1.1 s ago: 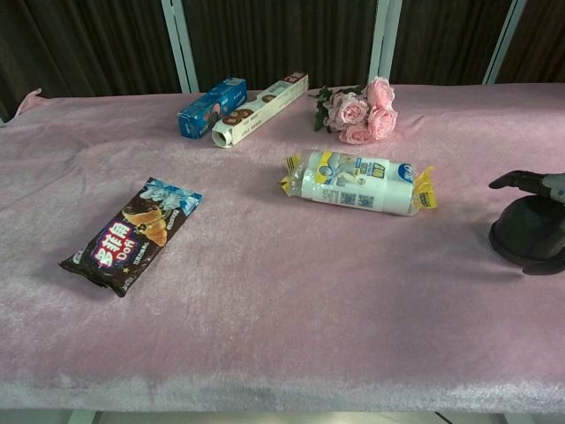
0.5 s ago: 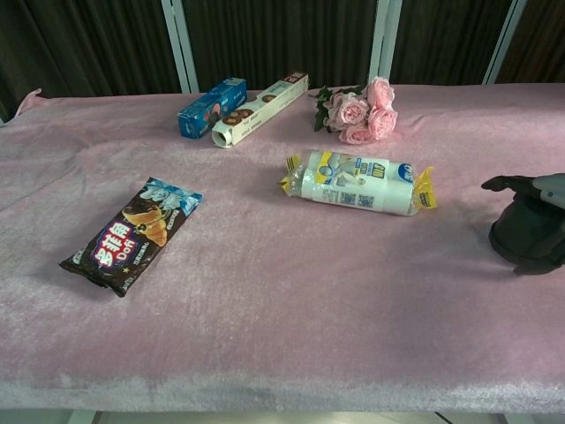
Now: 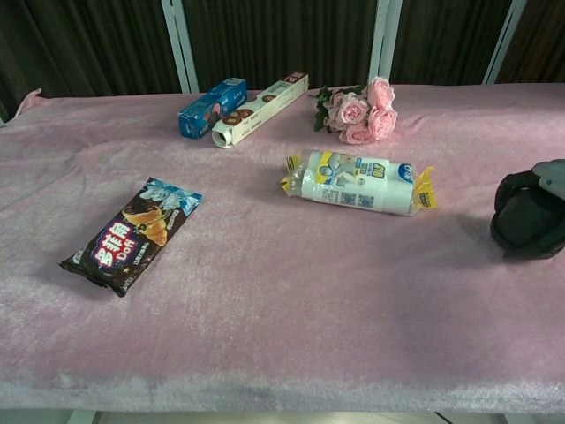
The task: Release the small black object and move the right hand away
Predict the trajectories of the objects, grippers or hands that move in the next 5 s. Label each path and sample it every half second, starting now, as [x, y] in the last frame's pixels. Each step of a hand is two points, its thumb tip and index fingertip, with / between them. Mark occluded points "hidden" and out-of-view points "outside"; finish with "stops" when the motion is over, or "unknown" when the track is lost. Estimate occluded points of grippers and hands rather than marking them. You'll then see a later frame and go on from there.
black dice cup: [529, 218] [529, 135] [561, 139] [563, 164] [546, 129] [537, 212] [543, 227] [546, 226] [551, 230] [559, 220] [563, 201]
black round tray: [528, 231] [526, 151] [558, 154] [563, 178] [543, 140] [535, 224] [542, 239] [544, 240] [548, 245] [552, 250] [552, 249]
right robot hand: [505, 255]/[497, 211] [499, 171]/[498, 120] [529, 175]/[531, 125] [536, 203]/[539, 152] [519, 163]/[512, 113] [512, 249]/[505, 203] [527, 257]/[505, 202] [563, 231]/[509, 165] [563, 229]/[522, 191] outside outside

